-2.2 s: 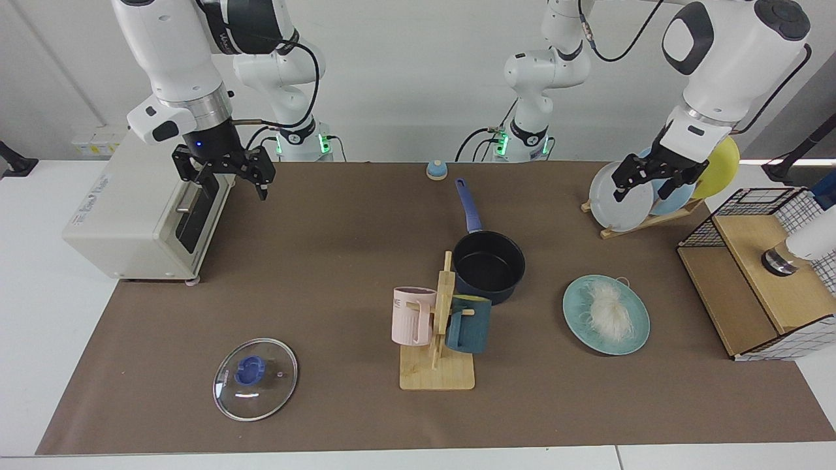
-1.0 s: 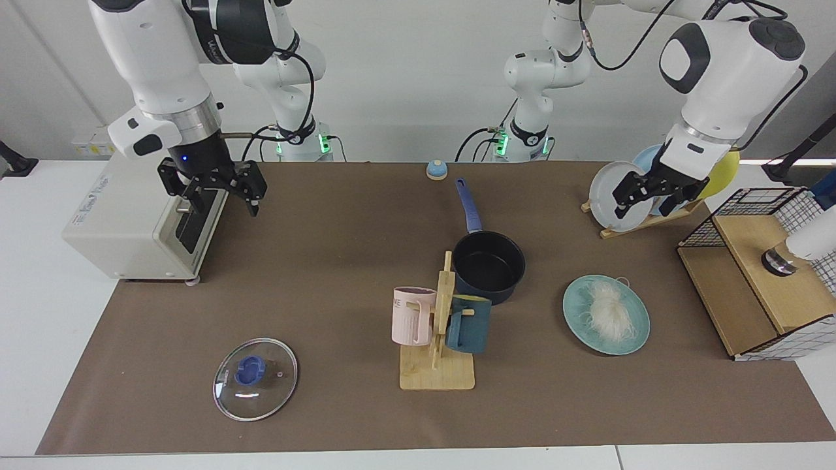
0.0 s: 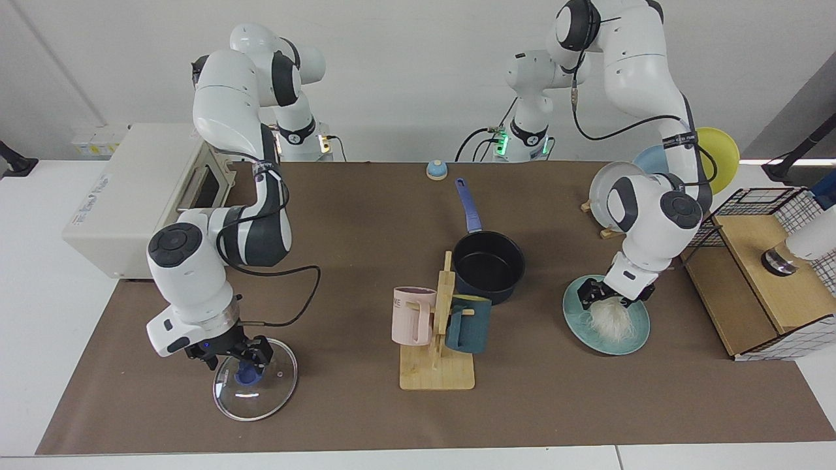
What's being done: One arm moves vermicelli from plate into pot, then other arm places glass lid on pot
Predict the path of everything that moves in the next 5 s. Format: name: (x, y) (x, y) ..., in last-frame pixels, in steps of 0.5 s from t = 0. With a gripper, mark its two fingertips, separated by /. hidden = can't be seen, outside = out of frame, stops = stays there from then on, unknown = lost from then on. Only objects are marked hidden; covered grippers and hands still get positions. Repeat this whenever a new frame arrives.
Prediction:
white vermicelli bundle: (609, 312) (610, 315) (614, 313) (590, 296) (507, 269) (490, 264) (490, 267) (488, 267) stops
glass lid with blue knob: (255, 379) (255, 379) (255, 379) (254, 379) (253, 379) (252, 375) (248, 341) (238, 271) (324, 216) (427, 187) (463, 215)
robot's left gripper: (585, 307)/(621, 306) (591, 313)/(609, 314) (598, 304)/(614, 305) (568, 277)/(583, 278) (491, 257)/(506, 256) (477, 254)/(491, 253) (478, 259)/(492, 258) (493, 251)/(528, 245) (551, 238)/(590, 234) (612, 208)/(654, 205) (618, 200)/(661, 198)
robot's right gripper: (218, 367)/(261, 371) (220, 371)/(263, 374) (223, 372)/(265, 376) (226, 372)/(268, 375) (234, 372)/(263, 375) (236, 371)/(263, 373) (234, 335)/(263, 336) (223, 233)/(253, 234) (331, 186)/(359, 187) (430, 180)/(456, 181) (473, 227)/(498, 227)

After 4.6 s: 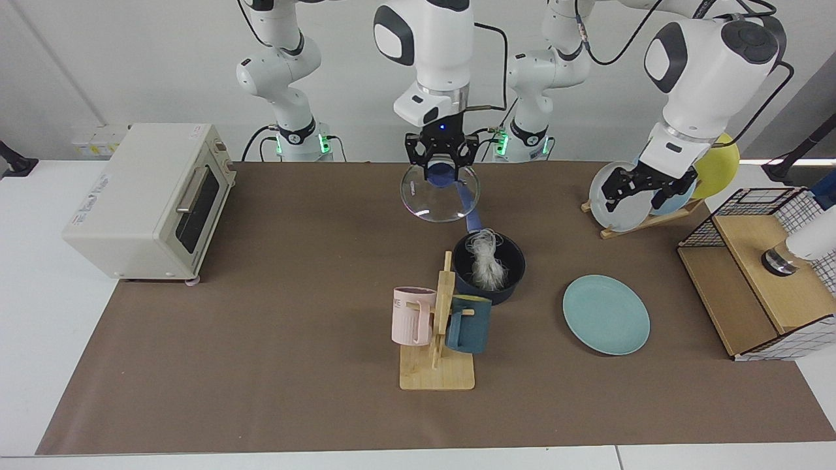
glass lid with blue knob: (439, 189) (472, 225) (488, 248) (493, 260) (494, 264) (494, 265) (491, 263) stops
robot's right gripper: (442, 195)/(468, 196) (476, 234)/(501, 234) (482, 250)/(506, 249) (484, 252)/(508, 250) (484, 256)/(508, 255) (482, 255)/(506, 254) (480, 253)/(503, 252) (474, 251)/(497, 249) (471, 250)/(498, 249) (452, 238)/(492, 238) (308, 212)/(355, 219)

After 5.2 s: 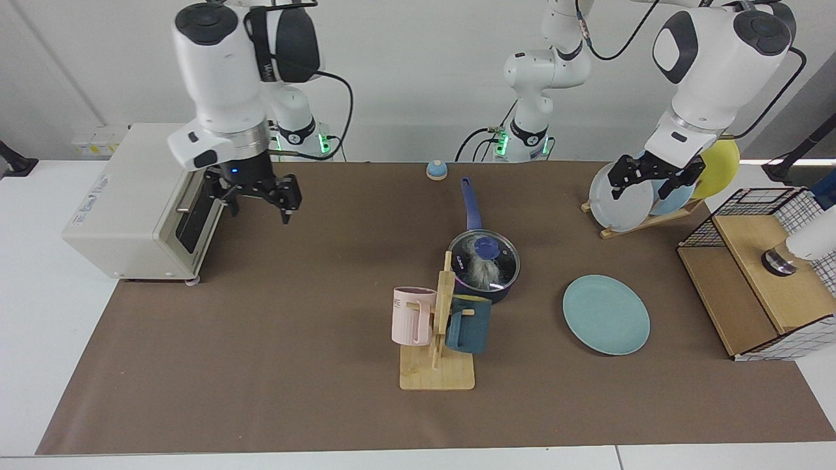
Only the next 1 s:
robot's right gripper: (244, 214)/(291, 220) (194, 217)/(238, 223) (206, 207)/(248, 211)

